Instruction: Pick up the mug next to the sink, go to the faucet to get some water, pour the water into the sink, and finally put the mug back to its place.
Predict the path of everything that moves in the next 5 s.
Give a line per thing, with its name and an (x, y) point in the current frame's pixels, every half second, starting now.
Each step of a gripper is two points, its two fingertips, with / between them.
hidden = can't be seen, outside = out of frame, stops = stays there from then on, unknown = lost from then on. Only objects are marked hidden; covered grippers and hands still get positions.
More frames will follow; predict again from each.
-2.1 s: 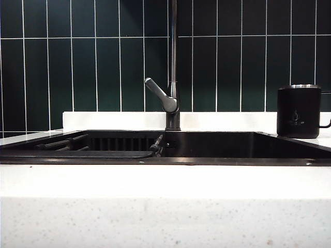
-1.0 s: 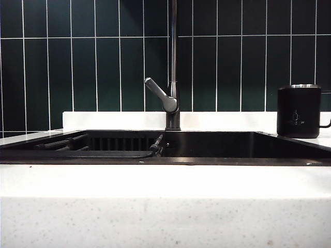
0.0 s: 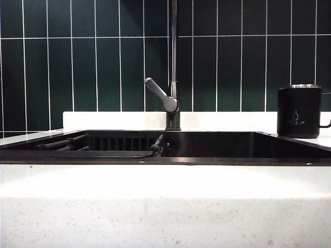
robot's left gripper: outside outside (39, 40)/(47, 38) (63, 53)/(69, 50) (89, 64)/(96, 60) (99, 69)/(106, 67) (98, 74)/(106, 72) (104, 58)/(112, 56) (110, 63)/(117, 60) (112, 74)/(119, 71) (113, 76)/(120, 73)
robot's right gripper: outside outside outside outside outside (329, 105)/outside (329, 101)/outside (327, 95)/outside outside (330, 112)/outside outside

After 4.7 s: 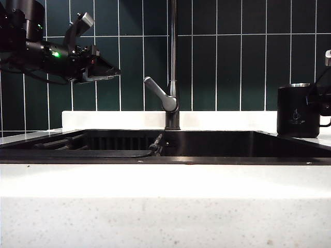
black mug with steel rim: (300, 111) (303, 110) (285, 94) (258, 70) (224, 57) (208, 53) (201, 50) (190, 42) (171, 34) (172, 36) (172, 39)
robot's left gripper: (113, 75)/(119, 72) (113, 76)/(120, 73) (116, 73)/(122, 70) (126, 73)/(131, 69) (136, 82)/(139, 79) (149, 86)/(152, 83) (152, 84)/(158, 82) (153, 79)/(159, 77) (154, 78)/(159, 75) (157, 78)/(159, 73) (157, 77)/(159, 72)
robot's right gripper: (329, 109)/outside outside (328, 101)/(330, 101) (285, 61)/(286, 61) (239, 52)/(240, 52) (223, 54)/(224, 54) (220, 54)/(221, 54) (207, 43)/(207, 43) (189, 40)/(189, 40) (189, 42)/(189, 42) (189, 45)/(189, 45)

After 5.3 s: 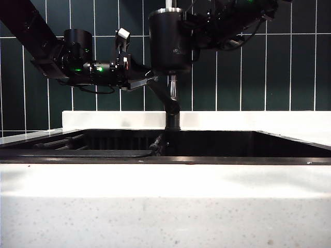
black mug with steel rim: (172, 41) (172, 44) (173, 46) (173, 48) (175, 49) (208, 58) (242, 84) (240, 74) (241, 69) (235, 61) (268, 35)
robot's left gripper: (157, 77)/(159, 72) (155, 78)/(159, 75) (155, 83)/(159, 79) (152, 90)/(158, 89) (149, 76)/(154, 74) (146, 42)/(151, 37) (143, 51)/(148, 43) (153, 50)/(158, 44) (125, 19)/(126, 19) (84, 25)/(84, 25) (34, 16)/(34, 16)
robot's right gripper: (188, 47)/(189, 47) (189, 50)/(189, 50) (189, 51)/(189, 51) (189, 52)/(189, 52) (191, 53)/(191, 53) (223, 55)/(223, 55) (228, 64)/(228, 64) (215, 56)/(215, 54) (218, 50)/(218, 49) (225, 39)/(225, 39) (278, 20)/(278, 20)

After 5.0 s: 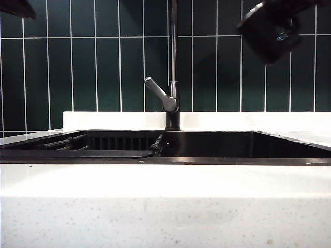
black mug with steel rim: (269, 33) (292, 58) (304, 72) (310, 88) (310, 105) (311, 110) stops
robot's left gripper: (30, 14)/(31, 14) (26, 6)/(26, 6) (23, 47)/(23, 47) (19, 52)/(20, 52) (18, 51)/(18, 51) (17, 49)/(18, 49) (15, 51)/(15, 51) outside outside outside outside
robot's right gripper: (282, 19)/(283, 19) (311, 50)/(311, 50) outside outside outside outside outside outside (326, 29)/outside outside outside

